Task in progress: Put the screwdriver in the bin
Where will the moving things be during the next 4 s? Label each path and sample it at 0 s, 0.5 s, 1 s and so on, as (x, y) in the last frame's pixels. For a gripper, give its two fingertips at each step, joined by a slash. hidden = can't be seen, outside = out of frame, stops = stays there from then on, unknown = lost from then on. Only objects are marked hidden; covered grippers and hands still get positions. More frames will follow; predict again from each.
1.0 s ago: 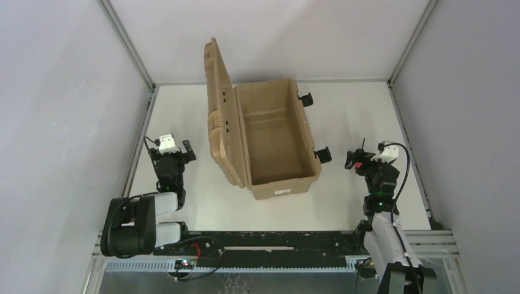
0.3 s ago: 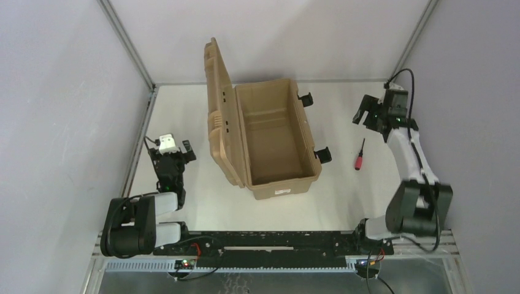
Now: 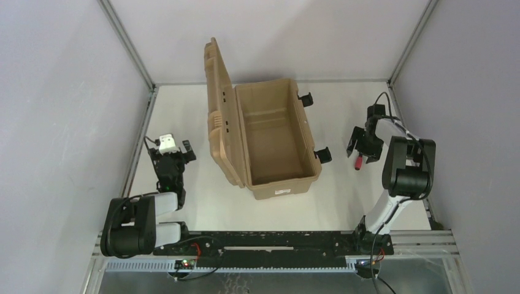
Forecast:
red-handled screwdriver: (360, 155) (347, 126) (328, 98) (295, 117) (277, 140) (271, 148) stops
right gripper: (349, 155)/(367, 162) (339, 130)/(352, 134) (324, 105)/(331, 107) (292, 123)/(299, 123) (274, 145)/(281, 144) (266, 144)/(281, 141) (268, 120)/(284, 118) (314, 125)/(328, 127) (344, 138)/(357, 144)

